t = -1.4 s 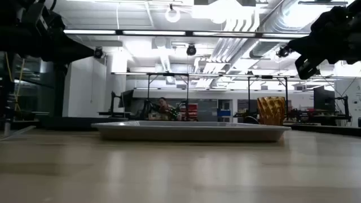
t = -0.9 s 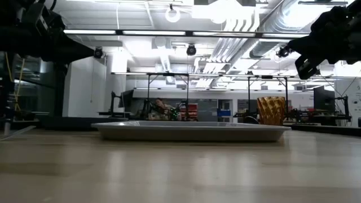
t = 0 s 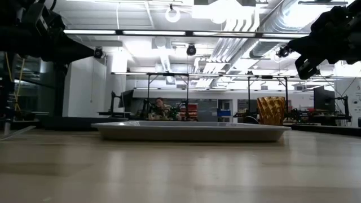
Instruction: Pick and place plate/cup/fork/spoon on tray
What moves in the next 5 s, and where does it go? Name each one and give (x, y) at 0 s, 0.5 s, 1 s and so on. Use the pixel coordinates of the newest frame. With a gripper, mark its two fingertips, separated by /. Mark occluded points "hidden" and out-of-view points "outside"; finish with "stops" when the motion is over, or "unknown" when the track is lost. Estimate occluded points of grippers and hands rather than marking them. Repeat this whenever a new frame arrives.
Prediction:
robot's left gripper: (94, 54)/(94, 54) (94, 54)/(94, 54) (94, 54)/(94, 54) (94, 54)/(94, 54) (94, 54)/(94, 54) (94, 54)/(94, 54) (94, 54)/(94, 54) (94, 54)/(94, 54) (94, 54)/(94, 54) (94, 54)/(94, 54) (96, 27)/(96, 27)

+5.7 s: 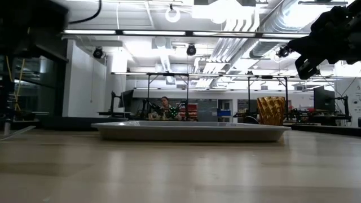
fork with wooden handle: (12, 135) (12, 135) hidden hidden hidden (107, 3) (171, 22) (190, 32) (184, 38) (182, 36) (184, 33)
robot's left gripper: (6, 50)/(7, 26) outside outside outside outside (103, 1)/outside (189, 21)/(190, 17) (201, 22)/(202, 19) (175, 44)/(177, 43) (179, 41)/(181, 40) (182, 36)/(185, 35)
robot's right gripper: (290, 46)/(290, 46) (289, 47)/(289, 47) (289, 47)/(289, 47) (289, 47)/(289, 47) (289, 47)/(289, 47) (289, 47)/(289, 47) (283, 36)/(283, 36) outside (213, 20)/(220, 32) (190, 16)/(198, 26) (194, 18)/(198, 22)

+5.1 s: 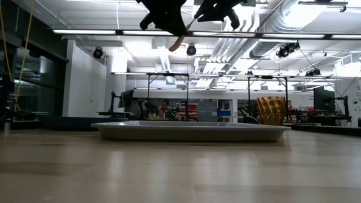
fork with wooden handle: (185, 33) (197, 35) (213, 38) hidden hidden hidden hidden hidden hidden (159, 1) (166, 2)
robot's left gripper: (183, 35)/(185, 34) (184, 35)/(187, 34) (168, 9)/outside outside outside outside outside outside outside outside outside
robot's right gripper: (194, 17)/(197, 20) (195, 18)/(195, 19) (205, 20)/(205, 20) outside outside outside outside outside outside outside outside

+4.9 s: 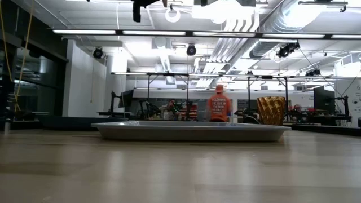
fork with wooden handle: (165, 2) (170, 2) (171, 2) (172, 2) (181, 4) (188, 41) (188, 90) (185, 115) (183, 118) (184, 124) (184, 125)
robot's right gripper: outside outside outside outside outside (183, 28)/(183, 28) (180, 100)/(180, 100) (174, 114)/(174, 114) (174, 118)/(174, 118) (173, 118)/(173, 118) (186, 89)/(187, 90)

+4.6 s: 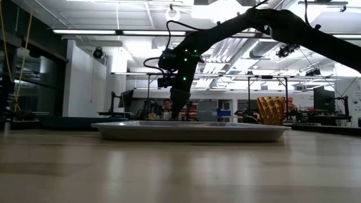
robot's right gripper: (173, 117)/(173, 116) (195, 79)/(196, 82) (240, 55)/(241, 60) outside outside outside outside outside outside outside outside

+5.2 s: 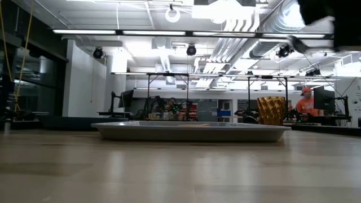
spoon with reddish handle: (326, 48) (243, 59) (189, 90) (179, 118) (180, 123) (180, 125) stops
robot's right gripper: (336, 52)/(336, 52) (238, 59)/(238, 59) (187, 90)/(187, 90) (182, 120)/(182, 120) (184, 126)/(184, 126) (184, 128)/(184, 128) (182, 127)/(182, 127) (182, 128)/(182, 127) (181, 115)/(181, 113) (190, 85)/(191, 86) (207, 48)/(208, 50)

